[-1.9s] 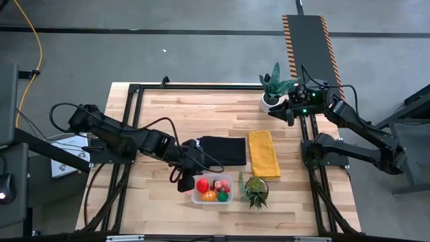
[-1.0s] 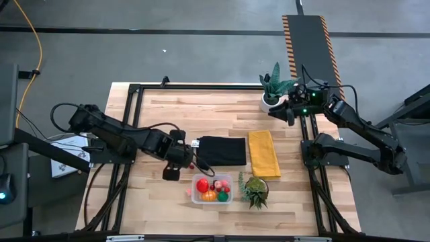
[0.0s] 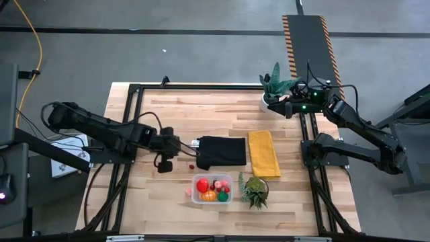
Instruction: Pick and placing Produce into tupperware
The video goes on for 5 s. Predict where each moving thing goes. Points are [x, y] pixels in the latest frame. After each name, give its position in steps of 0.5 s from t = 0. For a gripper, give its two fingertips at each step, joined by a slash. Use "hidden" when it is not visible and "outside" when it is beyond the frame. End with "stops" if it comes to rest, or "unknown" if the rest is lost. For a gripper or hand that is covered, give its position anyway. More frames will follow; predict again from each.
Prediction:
robot's left gripper: [177, 153]/[177, 154] [185, 153]/[184, 160] [189, 160]/[187, 168] [190, 162]/[187, 170] [192, 162]/[189, 170] [193, 164]/[191, 171] [193, 165]/[190, 172] stops

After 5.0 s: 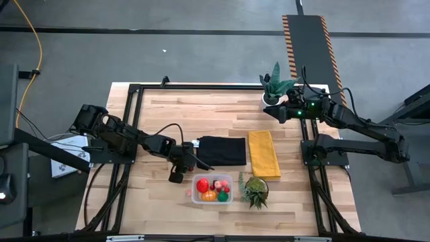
dark red berry: hidden hidden hidden hidden hidden [207, 165] [212, 175] [214, 182] [213, 182] hidden hidden
robot's left gripper: [192, 167]/[191, 171] [191, 164]/[190, 167] [193, 163]/[192, 166] [197, 160]/[196, 163] [202, 158]/[201, 161] [208, 161]/[207, 165] [214, 172]/[213, 176] [215, 181]/[214, 185] [213, 181]/[213, 185] [209, 185]/[209, 188] [207, 188]/[207, 191]
robot's right gripper: [263, 110]/[265, 108] [263, 110]/[265, 108] [263, 110]/[265, 108] [263, 111]/[265, 109] [263, 112]/[265, 110] [263, 113]/[264, 110] [263, 113]/[264, 110] [263, 115]/[264, 112] [263, 117]/[264, 114] stops

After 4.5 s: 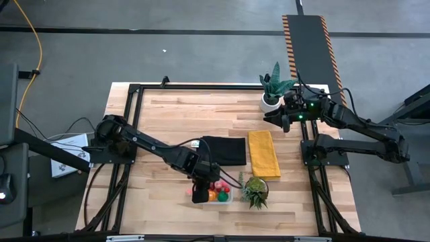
robot's left gripper: [209, 185]/[209, 188] [207, 188]/[207, 191] [207, 188]/[207, 191] [207, 188]/[207, 192] [207, 186]/[207, 194] [205, 191]/[205, 198] [209, 179]/[209, 186] [202, 152]/[203, 159] [178, 131]/[180, 137] [165, 145]/[167, 150] [161, 156]/[162, 161]
robot's right gripper: [263, 119]/[264, 115] [263, 120]/[264, 116] [263, 120]/[264, 116] [263, 120]/[264, 116] [263, 120]/[264, 116] [263, 120]/[264, 116] [263, 120]/[264, 116] [263, 119]/[264, 116] [263, 116]/[264, 114] [263, 112]/[265, 110] [262, 110]/[264, 109]

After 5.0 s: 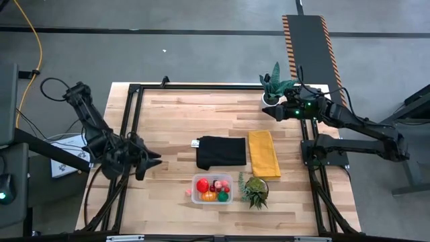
robot's left gripper: [161, 156]/[162, 161] [162, 165]/[163, 170] [167, 173]/[169, 178] [171, 181]/[172, 185] [171, 186]/[173, 190] [171, 194]/[171, 200] [171, 194]/[171, 200] [173, 190]/[173, 196] [174, 188]/[175, 195] stops

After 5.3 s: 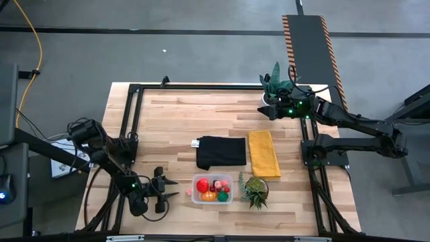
robot's left gripper: [178, 184]/[179, 193] [181, 188]/[181, 197] [185, 191]/[185, 203] [187, 188]/[188, 199] [188, 187]/[189, 198] [189, 186]/[190, 197] [189, 187]/[190, 198] [189, 189]/[190, 197] [190, 191]/[190, 196] [190, 191]/[190, 196] [186, 186]/[186, 192]

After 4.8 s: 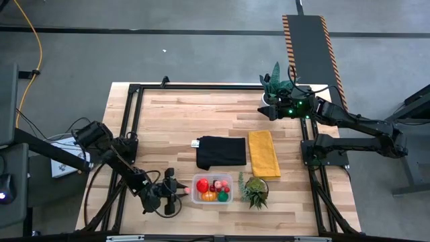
small pink fruit: [187, 190] [188, 184] [189, 178] [190, 171] [202, 179] [206, 186] [206, 188] [204, 188] [205, 189] [208, 191] [209, 192]
robot's left gripper: [188, 189]/[188, 194] [182, 185]/[182, 190] [179, 182]/[179, 187] [192, 171]/[191, 176] [202, 177]/[202, 183] [207, 186]/[206, 191] [205, 188]/[205, 193] [202, 187]/[203, 192] [207, 187]/[207, 194] [215, 185]/[215, 189] [217, 159]/[217, 159]
robot's right gripper: [257, 110]/[260, 109] [257, 110]/[260, 109] [257, 110]/[261, 108] [256, 113]/[259, 110] [256, 118]/[258, 114] [257, 123]/[258, 118] [257, 124]/[258, 119] [257, 124]/[258, 119] [257, 124]/[258, 119] [257, 124]/[258, 119] [264, 123]/[262, 118]

